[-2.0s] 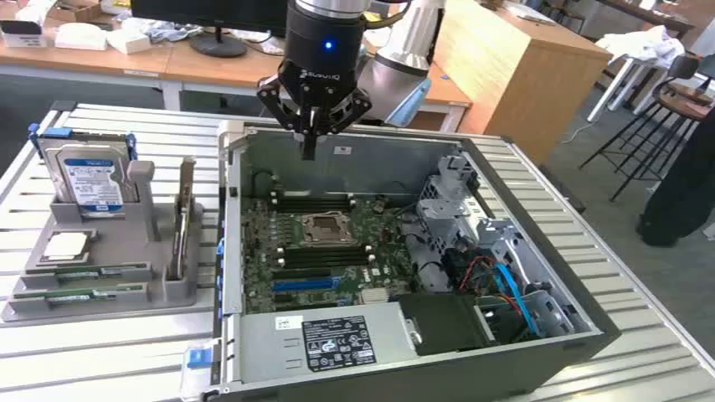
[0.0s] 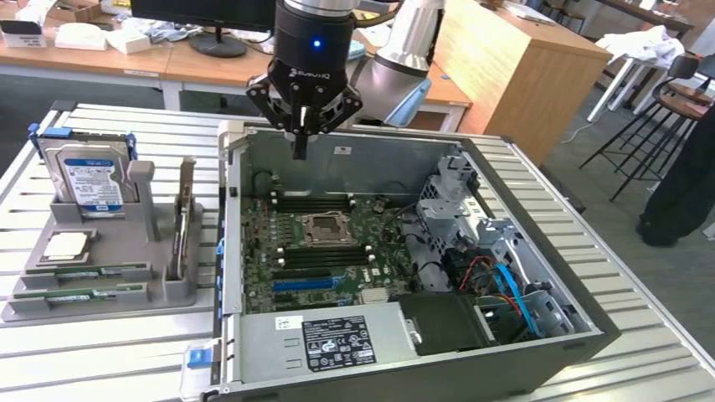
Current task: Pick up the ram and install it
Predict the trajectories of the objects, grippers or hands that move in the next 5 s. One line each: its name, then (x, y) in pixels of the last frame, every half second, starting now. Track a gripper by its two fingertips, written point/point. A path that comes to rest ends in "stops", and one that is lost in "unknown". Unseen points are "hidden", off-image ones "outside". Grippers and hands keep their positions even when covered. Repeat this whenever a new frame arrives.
gripper: (298, 155)/(298, 155) (292, 155)/(292, 155) (284, 155)/(284, 155) (273, 154)/(273, 154) (264, 154)/(264, 154) (254, 154)/(253, 154) (241, 153)/(241, 153) (225, 153)/(225, 153) (211, 152)/(211, 152) (196, 152)/(196, 152) (181, 151)/(180, 151)

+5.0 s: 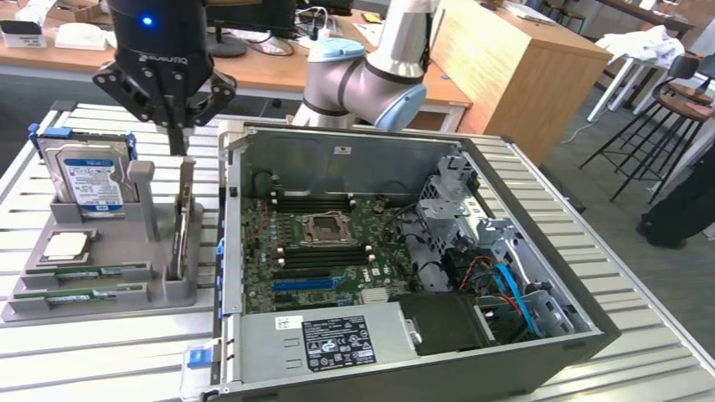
gripper: (181, 151)/(180, 151) (163, 150)/(162, 150) (144, 150)/(144, 150) (127, 149)/(127, 149) (111, 148)/(111, 148) (94, 148)/(93, 148) (78, 147)/(78, 147) (67, 147)/(67, 147) stops

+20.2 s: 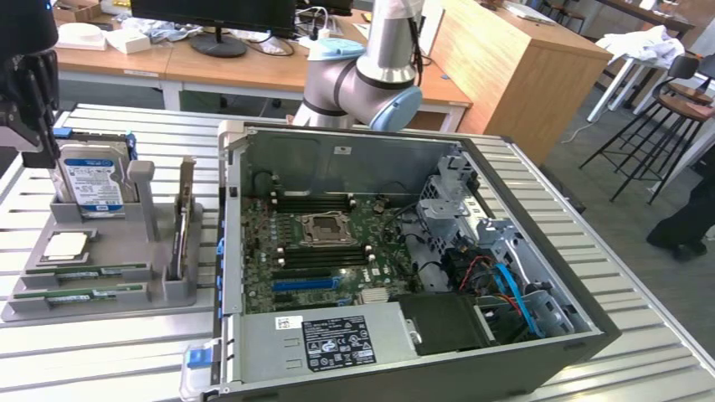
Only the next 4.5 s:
gripper: (47, 160)/(45, 164) (49, 156)/(43, 168) (50, 158)/(44, 170) (52, 165)/(46, 177) (55, 172)/(49, 184) (57, 178)/(51, 191) (59, 183)/(54, 196) (60, 187)/(55, 200) (62, 191)/(57, 204) (63, 196)/(58, 208)

